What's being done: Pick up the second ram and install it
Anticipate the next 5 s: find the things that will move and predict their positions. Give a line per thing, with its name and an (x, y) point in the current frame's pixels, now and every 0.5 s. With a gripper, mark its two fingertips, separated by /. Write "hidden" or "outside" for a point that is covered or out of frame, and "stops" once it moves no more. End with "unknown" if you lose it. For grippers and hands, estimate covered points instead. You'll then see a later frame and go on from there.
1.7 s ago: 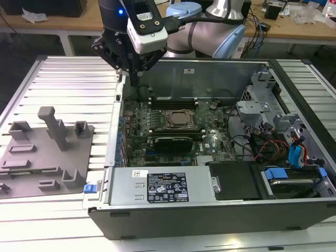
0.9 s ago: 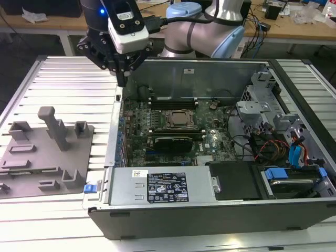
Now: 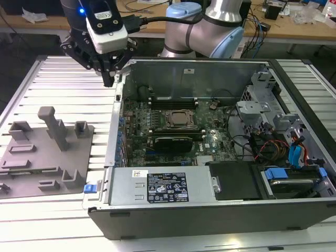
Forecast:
gripper: (109, 84)/(109, 84) (103, 84)/(103, 84) (98, 84)/(98, 84) (94, 84)/(94, 84) (89, 84)/(89, 84) (84, 84)/(84, 84) (77, 84)/(77, 84) (71, 84)/(71, 84) (65, 84)/(64, 84) (53, 84)/(53, 84) (43, 84)/(43, 84)

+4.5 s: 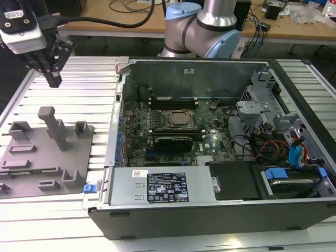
gripper: (53, 84)/(53, 84) (43, 84)/(43, 84) (35, 84)/(34, 84) (24, 86)/(23, 86) (11, 93)/(11, 93) outside stops

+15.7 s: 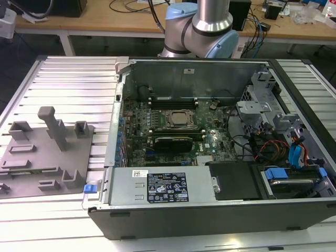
gripper: outside outside outside outside outside outside outside outside outside outside (0, 124)/outside

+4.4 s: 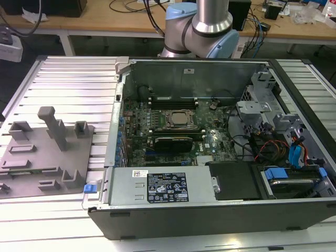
gripper: outside outside (1, 126)/outside (3, 127)/outside (4, 129)/outside (6, 132)/(2, 140) (8, 134)/(3, 142) (9, 136)/(5, 144) (11, 138)/(7, 146) (12, 140)/(8, 148) (14, 142)/(10, 150)

